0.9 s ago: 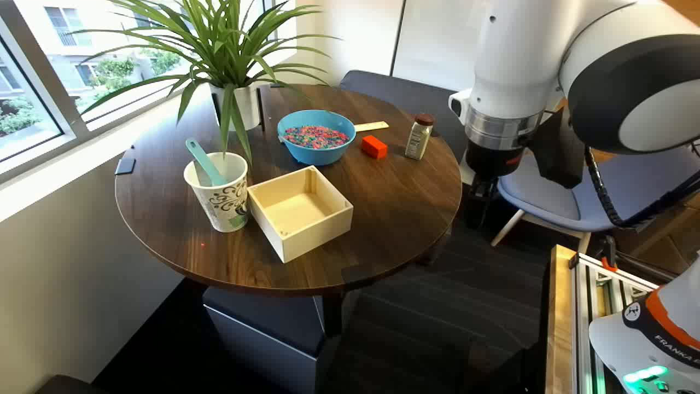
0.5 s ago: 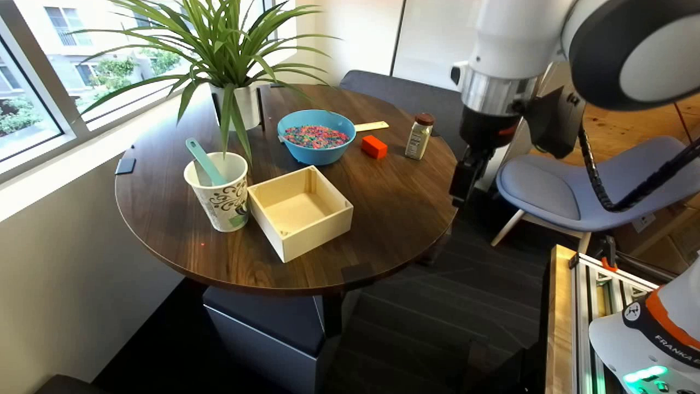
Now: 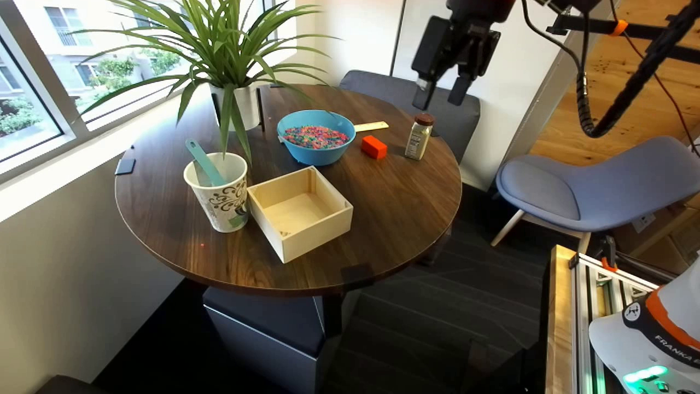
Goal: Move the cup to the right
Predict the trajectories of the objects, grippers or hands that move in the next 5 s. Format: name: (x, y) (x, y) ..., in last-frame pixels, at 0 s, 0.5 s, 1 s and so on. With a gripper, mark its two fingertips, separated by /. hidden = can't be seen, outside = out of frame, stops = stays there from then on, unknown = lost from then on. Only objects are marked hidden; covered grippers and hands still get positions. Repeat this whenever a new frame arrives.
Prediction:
patterned white paper cup: (221, 192) (221, 192) (221, 192) (221, 192) (221, 192) (221, 192) (205, 179) (188, 166) (194, 124) (230, 127) (248, 128)
teal spatula: (211, 172) (211, 172) (211, 172) (211, 172) (211, 172) (211, 172) (196, 155) (179, 138) (188, 89) (231, 95) (248, 97)
gripper: (452, 103)/(421, 108) (405, 96)/(364, 95) (372, 105)/(315, 95) (322, 143)/(260, 133) (294, 165)/(234, 160) (272, 174)/(231, 171) (249, 176)/(242, 176) (223, 153)/(221, 153) (235, 103)/(232, 102) (265, 113)/(262, 112) (270, 111)/(268, 110)

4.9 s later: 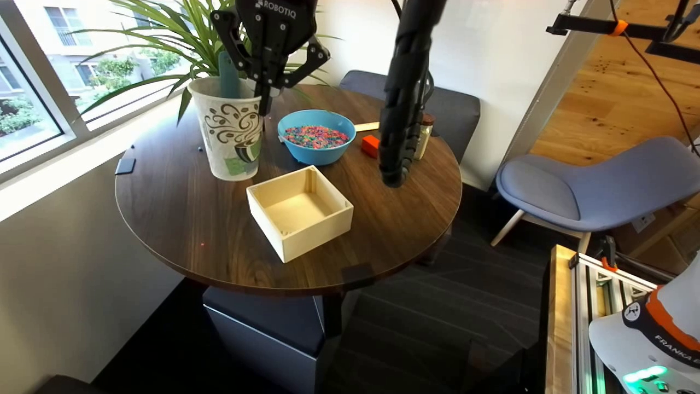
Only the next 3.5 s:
patterned white paper cup: (229, 126) (302, 136) (366, 145) (367, 151) (369, 158) (372, 165) (376, 174) (381, 183)
teal spatula: (230, 94) (298, 106) (358, 118) (360, 126) (362, 135) (365, 144) (370, 154) (374, 163)
gripper: (264, 112)/(262, 112) (328, 96)/(326, 96) (400, 139)/(398, 139) (414, 153)/(413, 153) (406, 149)/(404, 149) (397, 166)/(395, 166) (410, 175)/(394, 171) (456, 153)/(412, 139)

